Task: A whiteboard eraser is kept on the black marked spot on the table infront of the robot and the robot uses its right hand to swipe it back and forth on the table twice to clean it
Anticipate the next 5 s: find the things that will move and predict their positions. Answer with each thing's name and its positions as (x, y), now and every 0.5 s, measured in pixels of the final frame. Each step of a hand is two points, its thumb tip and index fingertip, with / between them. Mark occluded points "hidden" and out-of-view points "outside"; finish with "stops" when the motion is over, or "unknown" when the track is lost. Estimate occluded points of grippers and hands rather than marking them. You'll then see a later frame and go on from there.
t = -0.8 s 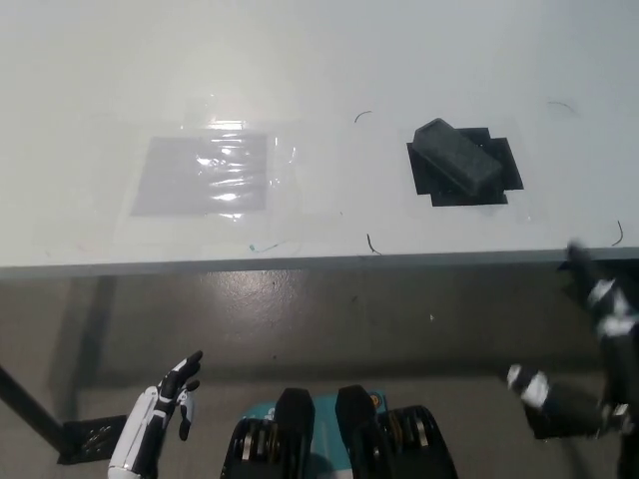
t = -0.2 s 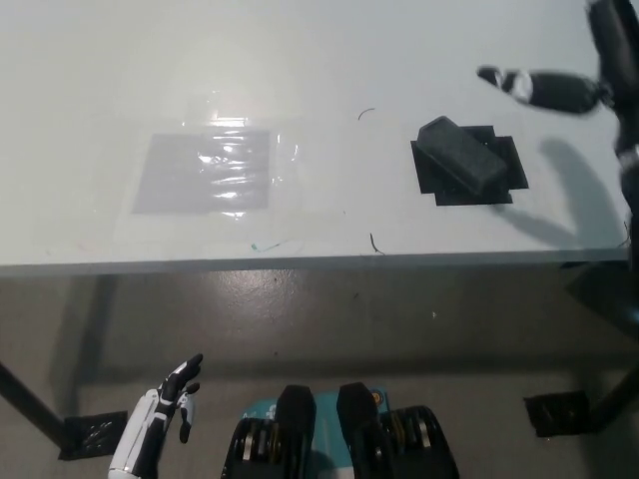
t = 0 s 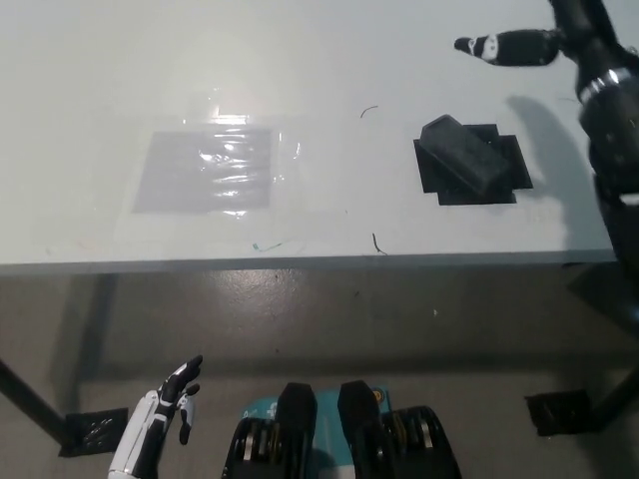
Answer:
dark grey whiteboard eraser: (462, 156) (462, 156) (462, 156) (462, 156) (458, 145) (450, 141) (397, 150) (372, 157) (381, 160) (514, 152) (615, 150)
left robot hand: (184, 442)/(201, 357) (185, 452)/(204, 364) (191, 458)/(213, 364) (196, 456)/(220, 361) (198, 454)/(223, 359) (197, 449)/(224, 353) (195, 448)/(223, 350) (194, 463)/(222, 366) (192, 477)/(220, 381) stops
right robot hand: (456, 44)/(529, 0) (466, 103)/(498, 29) (461, 172)/(478, 90) (454, 191)/(478, 118) (455, 176)/(489, 124) (450, 171)/(487, 124) (400, 184)/(427, 129) (377, 193)/(400, 136) (389, 197)/(407, 140) (519, 191)/(543, 131) (618, 190)/(629, 129)

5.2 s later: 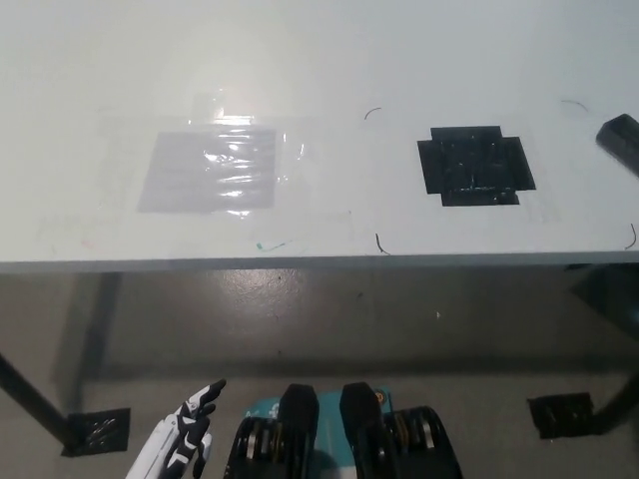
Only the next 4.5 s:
dark grey whiteboard eraser: (636, 150) (555, 142) (442, 140) (454, 141) (433, 110) stops
left robot hand: (197, 476)/(225, 381) (198, 477)/(225, 380) (197, 476)/(225, 380) (194, 475)/(222, 380) (195, 470)/(223, 375) (195, 470)/(223, 375) (197, 474)/(224, 382) (197, 474)/(225, 384) (193, 463)/(220, 372) (187, 454)/(214, 360)
right robot hand: (637, 190)/(637, 130) (563, 193)/(591, 136) (451, 181)/(478, 128) (468, 182)/(488, 124) (445, 134)/(468, 72) (443, 43)/(495, 18) (455, 175)/(497, 101) (464, 414)/(474, 309) (475, 477)/(486, 386) (484, 477)/(498, 375)

